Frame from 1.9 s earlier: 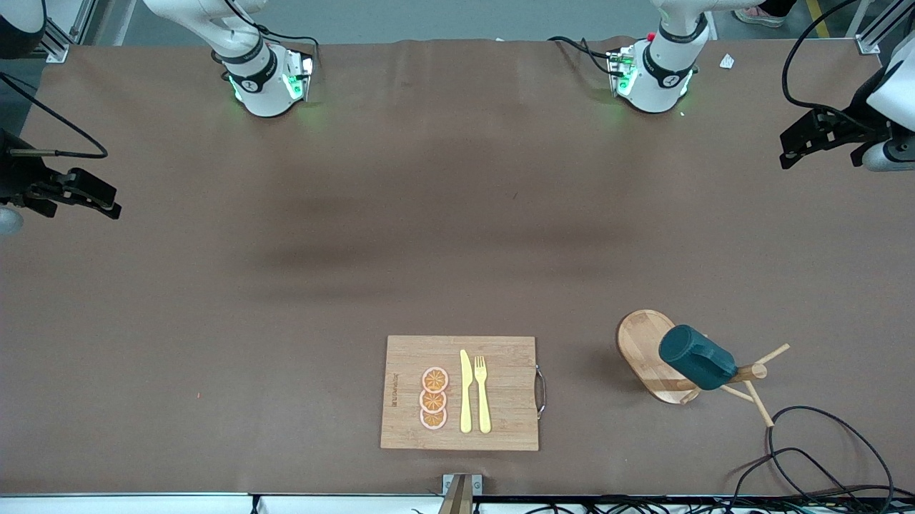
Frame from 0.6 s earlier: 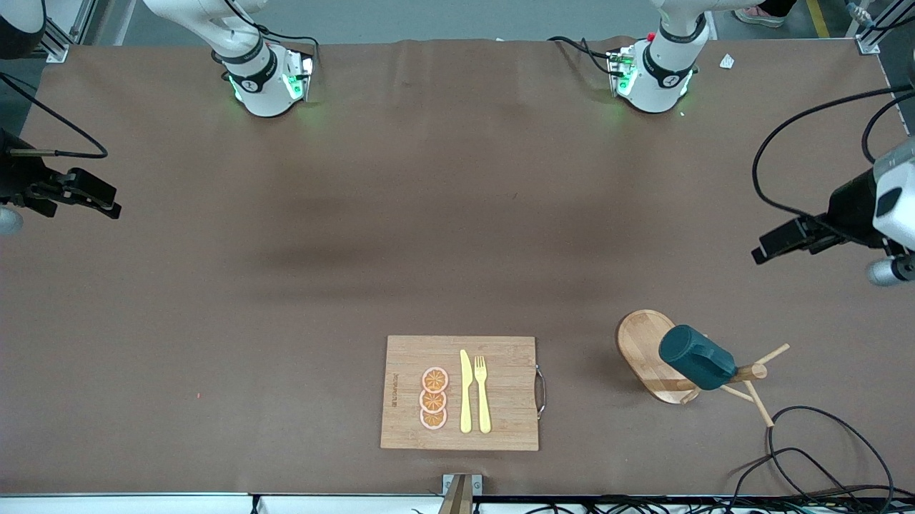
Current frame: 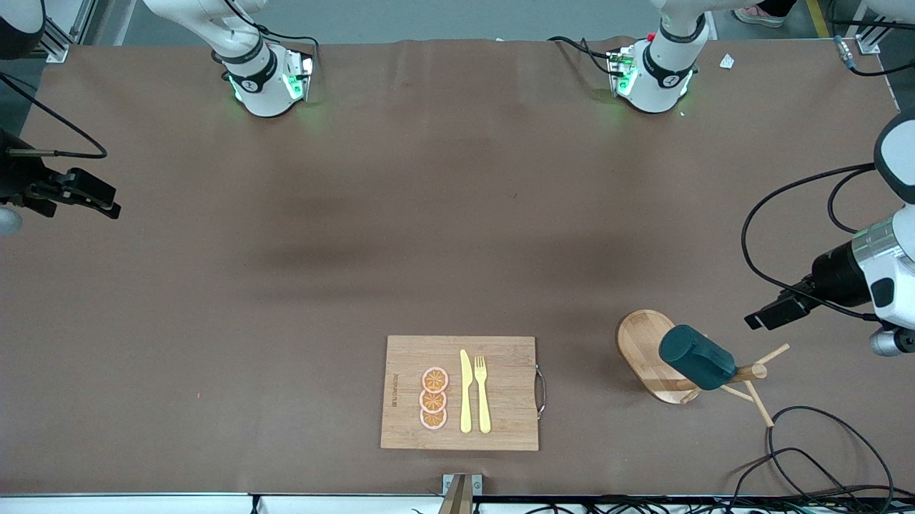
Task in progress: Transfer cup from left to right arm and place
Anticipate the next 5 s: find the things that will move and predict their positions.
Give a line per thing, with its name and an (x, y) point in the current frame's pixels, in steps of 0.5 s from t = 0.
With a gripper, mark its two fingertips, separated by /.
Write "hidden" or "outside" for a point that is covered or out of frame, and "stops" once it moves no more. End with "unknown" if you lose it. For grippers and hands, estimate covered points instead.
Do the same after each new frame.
dark teal cup: (696, 357) (696, 357) (696, 357) (696, 357) (694, 358) (692, 359) (699, 363) (708, 348) (673, 329) (621, 319) (568, 309)
robot's left gripper: (750, 323)/(782, 299) (745, 358)/(768, 328) (702, 371)/(716, 333) (699, 376)/(710, 336) (691, 380)/(699, 339) (688, 379)/(695, 342) (696, 381)/(702, 346) (709, 370)/(715, 333) (670, 349)/(682, 314) (593, 324)/(617, 293) (543, 309)/(572, 283)

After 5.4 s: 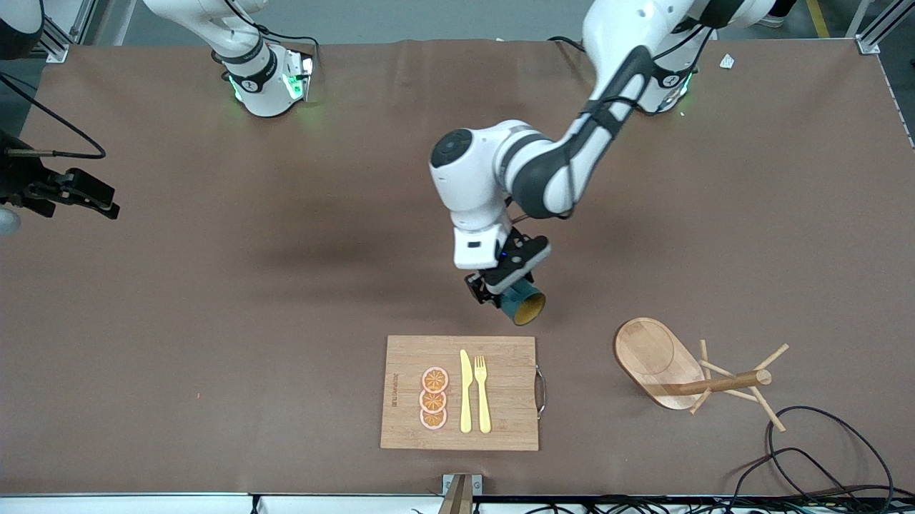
dark teal cup: (520, 300) (488, 284) (456, 268) (446, 256) (446, 250) stops
robot's left gripper: (498, 304)/(528, 281) (458, 281)/(486, 261) (435, 272)/(465, 259) (432, 262)/(462, 251) (424, 247)/(459, 235) (418, 207)/(451, 193) (438, 161)/(466, 145) (468, 130)/(493, 109) (504, 133)/(529, 105) (553, 140)/(580, 105) (614, 167)/(647, 127)
robot's right gripper: (55, 212)/(114, 213) (55, 212)/(114, 213) (55, 212)/(114, 213) (62, 213)/(120, 214) (141, 236)/(194, 235) (218, 262)/(265, 263) (261, 274)/(305, 274) (306, 269)/(347, 268) (347, 248)/(387, 249) (383, 235)/(422, 239) (403, 238)/(441, 243)

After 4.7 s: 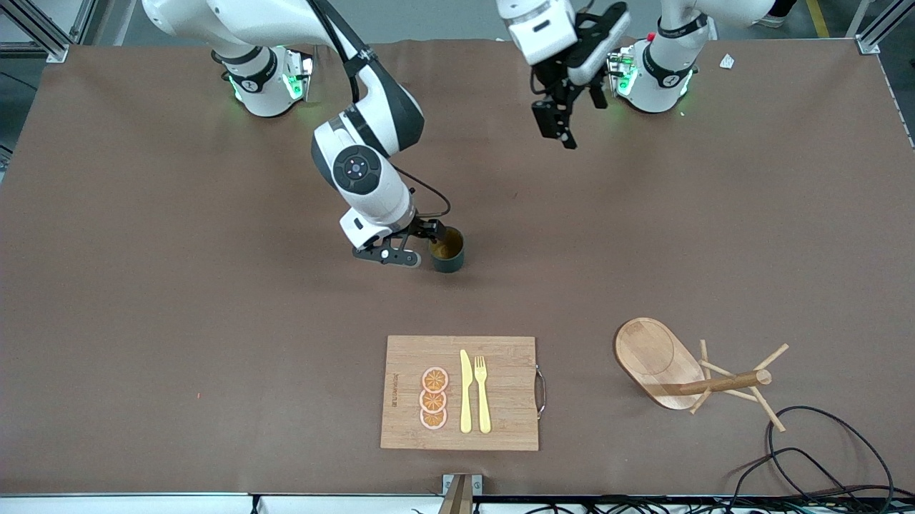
dark teal cup: (446, 248) (446, 248) (421, 260) (389, 275) (347, 290) (263, 305) (223, 297) stops
robot's left gripper: (574, 148)/(603, 111) (637, 176)/(673, 135) (694, 212)/(734, 172) (711, 223)/(756, 187) (727, 223)/(778, 190) (751, 219)/(807, 197) (759, 201)/(817, 189) (766, 180)/(825, 173) (760, 176)/(820, 174) stops
robot's right gripper: (395, 233)/(434, 238) (407, 242)/(443, 246) (421, 244)/(437, 246) (419, 250)/(421, 251) (325, 292)/(326, 292) (237, 304)/(238, 304) (193, 299)/(194, 299) (197, 298)/(199, 297) (192, 299)/(205, 296) (140, 303)/(182, 294) (74, 283)/(125, 276)

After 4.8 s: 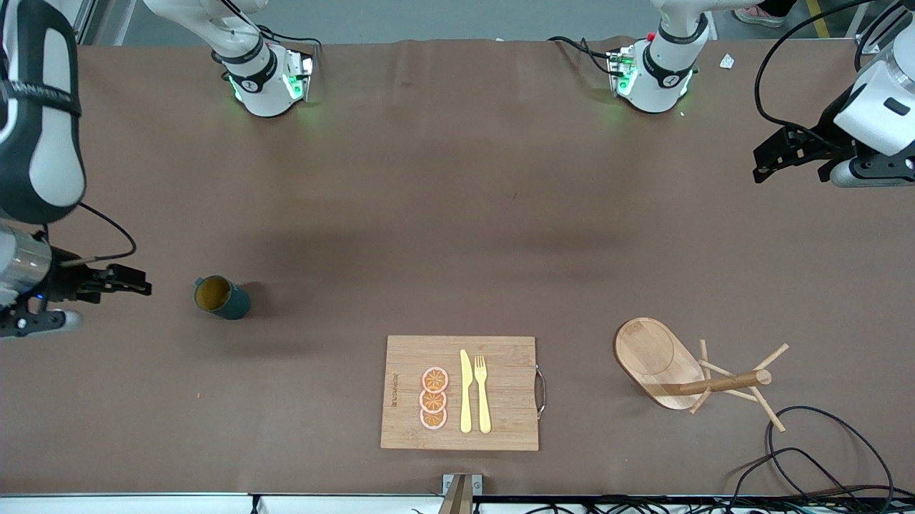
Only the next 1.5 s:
robot's right gripper: (98, 296)/(146, 289) (37, 243)/(93, 239) (29, 202)/(85, 207) (22, 193)/(86, 193)

